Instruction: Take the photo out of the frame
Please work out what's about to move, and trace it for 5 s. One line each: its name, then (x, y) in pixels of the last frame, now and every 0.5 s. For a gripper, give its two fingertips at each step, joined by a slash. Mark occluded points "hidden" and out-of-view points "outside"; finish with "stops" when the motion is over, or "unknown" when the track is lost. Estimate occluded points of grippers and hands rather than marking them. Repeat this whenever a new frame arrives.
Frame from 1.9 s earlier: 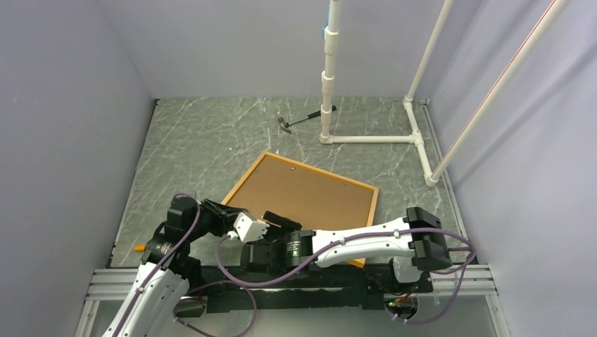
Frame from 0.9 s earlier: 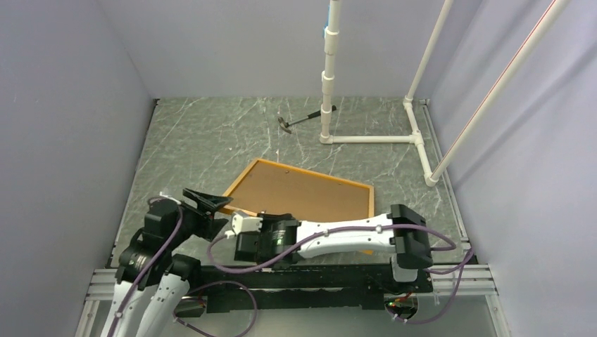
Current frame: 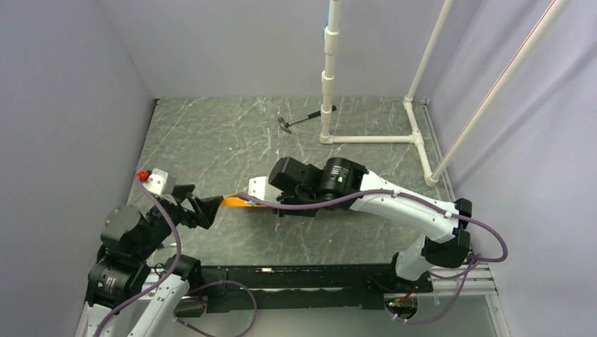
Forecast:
orange picture frame: (309, 199) (313, 195) (316, 195) (316, 194) (318, 195) (319, 190) (325, 186) (333, 187) (343, 192) (350, 199) (353, 202)
glossy sunset photo: hidden hidden hidden hidden (319, 196) (319, 191) (325, 186) (333, 187) (343, 192) (350, 199) (353, 202)
robot's left gripper: (196, 185)/(222, 195) (229, 190)/(243, 223) (248, 168)/(255, 198) (259, 179)/(260, 204) (260, 184)/(260, 191) (260, 182)/(260, 187) (266, 176)/(267, 177) (272, 172)/(274, 171) (283, 178)/(286, 176) (292, 185)/(295, 182) (267, 164)/(284, 162)
robot's right gripper: (298, 210)/(299, 202) (313, 198)/(314, 191) (315, 200)/(316, 193) (314, 200)/(315, 192) (314, 197)/(315, 190) (307, 165)/(328, 135) (327, 141)/(360, 120) (315, 165)/(343, 144) (317, 168)/(346, 151) (320, 175)/(349, 160) (323, 194)/(352, 182)

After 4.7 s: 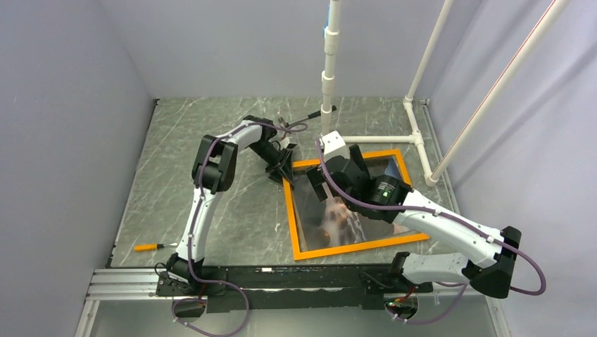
orange picture frame: (353, 202) (353, 202) (353, 202) (353, 204) (342, 194) (322, 179) (284, 182) (220, 181) (206, 165) (208, 160) (208, 159)
robot's left gripper: (288, 186)/(294, 183) (247, 154)/(267, 153) (225, 193)/(247, 194) (230, 211)/(249, 210) (237, 218)/(253, 213) (242, 223)/(252, 216) (167, 199)/(189, 190) (110, 211)/(136, 198) (132, 210)/(157, 198) (147, 208)/(171, 197) (172, 203)/(195, 194)
robot's right gripper: (320, 181)/(349, 167) (319, 204)/(346, 196) (290, 221)/(307, 219) (288, 226)/(295, 225) (283, 210)/(288, 209) (260, 179)/(265, 179) (227, 198)/(233, 197) (185, 222)/(189, 218) (213, 224)/(214, 219) (218, 209)/(218, 204) (231, 209)/(235, 188)

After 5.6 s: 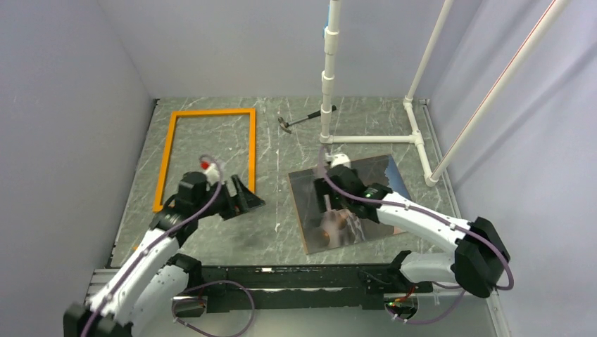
robot's left gripper: (248, 208)/(263, 201) (283, 224)/(299, 220) (288, 226)/(304, 221) (289, 227)/(304, 221) (286, 228)/(302, 222) (287, 228)/(303, 222) (289, 223)/(304, 218) (284, 225)/(301, 219) (283, 228)/(301, 221) (287, 227)/(304, 220) (290, 223)/(306, 216)
robot's right gripper: (320, 201)/(344, 194) (373, 185)/(394, 198) (403, 181)/(421, 201) (404, 187)/(421, 206) (394, 187)/(410, 207) (383, 184)/(405, 199) (357, 188)/(383, 195) (355, 186)/(380, 193) (403, 190)/(422, 209) (397, 191)/(415, 210) (396, 189)/(414, 208)

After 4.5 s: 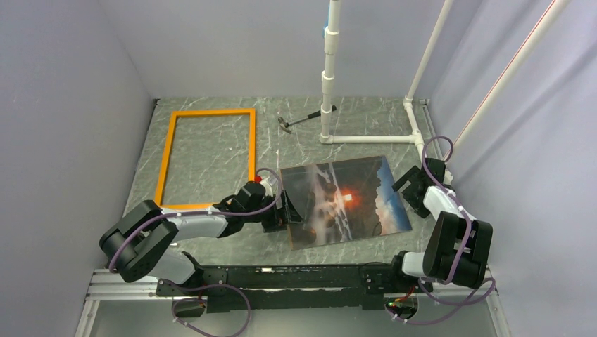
robot's left gripper: (287, 227)/(304, 220) (290, 222)/(306, 216) (295, 211)/(313, 209) (289, 210)/(305, 212) (275, 211)/(291, 212) (269, 213)/(285, 214) (268, 215)/(286, 216) (269, 215)/(286, 216) (268, 216)/(286, 218) (269, 217)/(286, 218) (274, 230)/(290, 228)
robot's right gripper: (397, 191)/(415, 209) (396, 189)/(414, 208) (406, 195)/(422, 218) (347, 217)/(365, 232) (317, 237)/(336, 251) (317, 226)/(328, 246) (321, 222)/(329, 243) (322, 221)/(330, 241) (320, 217)/(328, 238) (321, 213)/(329, 233) (329, 196)/(348, 209)

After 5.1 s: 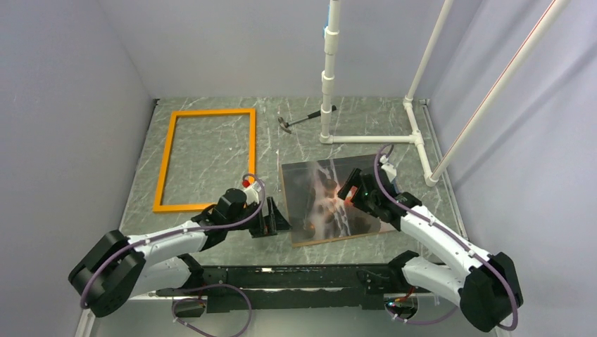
robot's left gripper: (277, 232)/(292, 228) (285, 238)/(299, 231) (290, 240)/(301, 232) (292, 235)/(302, 227) (296, 234)/(310, 227) (285, 231)/(302, 229) (289, 232)/(305, 229) (290, 235)/(306, 231) (289, 236)/(306, 233) (276, 210)/(293, 205) (277, 167)/(294, 165)
robot's right gripper: (339, 192)/(361, 204) (362, 188)/(385, 199) (360, 189)/(383, 199) (359, 188)/(382, 199) (360, 187)/(383, 196) (335, 195)/(356, 200) (333, 196)/(354, 201) (333, 199)/(354, 204) (333, 199)/(354, 205) (356, 176)/(380, 185) (356, 177)/(378, 185)

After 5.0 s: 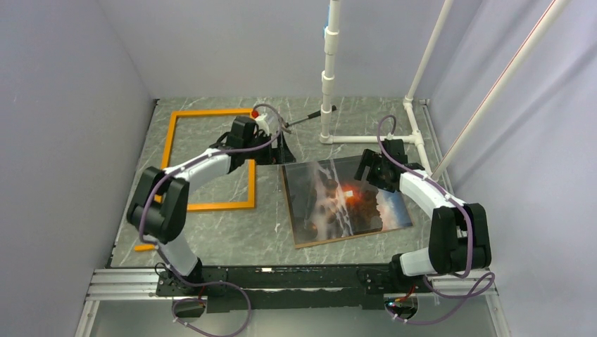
robot's left gripper: (278, 162)/(295, 160) (279, 168)/(297, 167) (283, 164)/(300, 164) (285, 166)/(300, 166) (284, 169)/(299, 169) (284, 172)/(299, 171) (281, 189)/(297, 186) (285, 215)/(302, 214) (284, 219)/(300, 217) stops
robot's right gripper: (355, 177)/(378, 185) (354, 177)/(376, 184) (353, 179)/(375, 186) (353, 179)/(374, 187) (353, 180)/(374, 187) (352, 180)/(374, 188) (374, 175)/(397, 186) (392, 178)/(413, 193) (385, 183)/(405, 197) (386, 184)/(406, 200) (406, 191)/(422, 213)

